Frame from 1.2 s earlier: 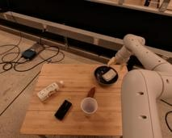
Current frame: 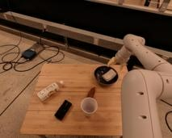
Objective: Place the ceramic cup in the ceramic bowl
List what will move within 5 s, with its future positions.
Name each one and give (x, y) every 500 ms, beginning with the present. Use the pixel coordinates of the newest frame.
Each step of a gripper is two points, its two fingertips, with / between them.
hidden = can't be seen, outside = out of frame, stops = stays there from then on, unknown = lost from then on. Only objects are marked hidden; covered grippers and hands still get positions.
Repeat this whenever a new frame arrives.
translucent plastic cup: (89, 107) (89, 107) (89, 107) (89, 107) (89, 107) (89, 107) (89, 107) (89, 107) (89, 105) (90, 99) (92, 90)
robot's right gripper: (108, 68)/(120, 70) (108, 68)/(120, 70) (108, 68)/(120, 70) (107, 71)/(121, 71) (102, 88)/(117, 86) (93, 98)/(107, 93) (89, 104)/(103, 97) (87, 105)/(101, 98) (89, 107)/(99, 102) (92, 101)/(94, 100) (99, 87)/(100, 86)

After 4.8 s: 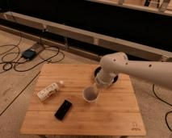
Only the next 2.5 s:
translucent plastic cup: (91, 95) (94, 82) (98, 70) (100, 66) (102, 66) (103, 67)
robot's right gripper: (96, 93)/(97, 93) (102, 77)/(103, 77) (103, 67)/(104, 67) (105, 66)/(106, 66) (106, 67)/(108, 67) (103, 66)/(112, 68)

